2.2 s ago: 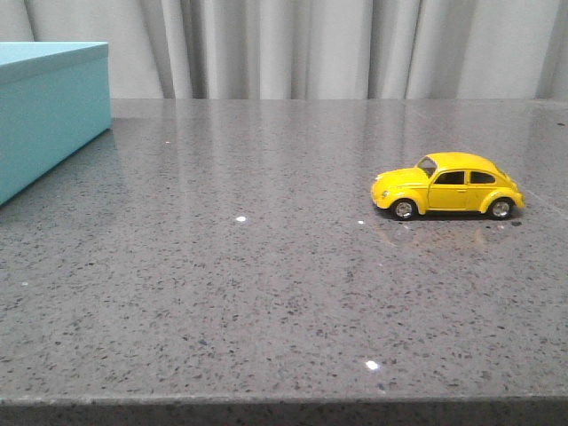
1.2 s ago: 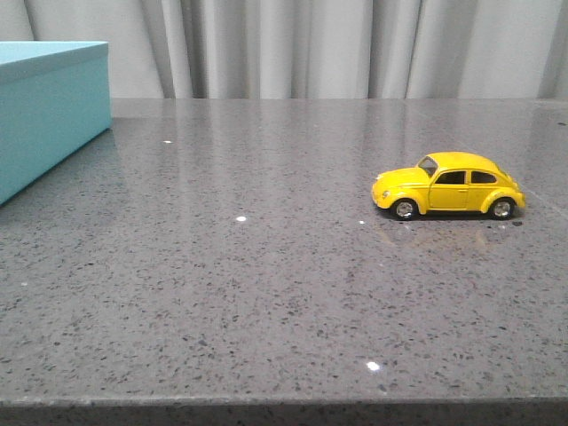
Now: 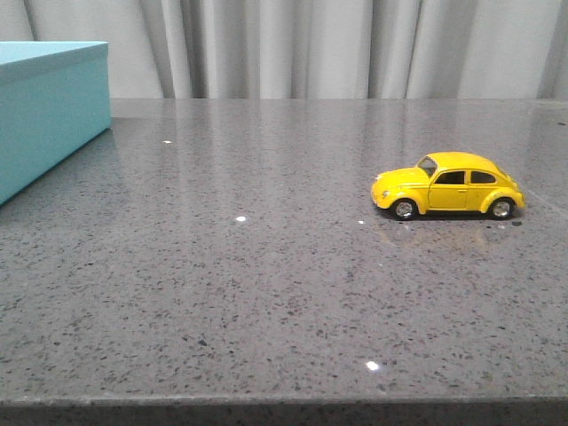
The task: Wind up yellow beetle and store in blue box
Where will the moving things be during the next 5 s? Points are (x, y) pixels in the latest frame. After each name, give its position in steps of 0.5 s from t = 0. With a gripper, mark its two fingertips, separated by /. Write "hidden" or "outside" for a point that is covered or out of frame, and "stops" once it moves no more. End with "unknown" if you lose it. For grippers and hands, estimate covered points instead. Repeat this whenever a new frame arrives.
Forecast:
yellow toy beetle car: (448, 186) (448, 186) (448, 186) (448, 186) (448, 186) (443, 186) (456, 186) (509, 186) (551, 186) (431, 186) (173, 187)
robot's right gripper: outside outside outside (426, 59)/(491, 74) (404, 129)/(471, 143) (395, 152)/(461, 164) (414, 158)/(476, 165) (496, 156)/(561, 153) outside outside outside

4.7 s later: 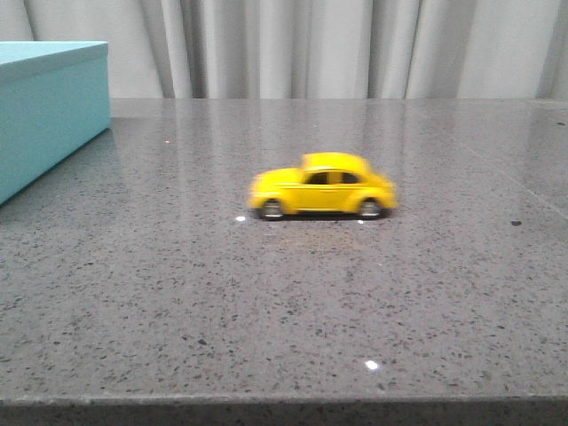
yellow toy beetle car: (322, 186) (74, 187) (74, 187) (74, 187) (74, 187) (74, 187) (72, 185) hidden hidden hidden hidden
robot's left gripper: outside outside outside (69, 31)/(81, 52) (112, 126)/(112, 156) (116, 162)/(116, 192) (115, 167)/(114, 190) (136, 74)/(140, 89) outside outside outside

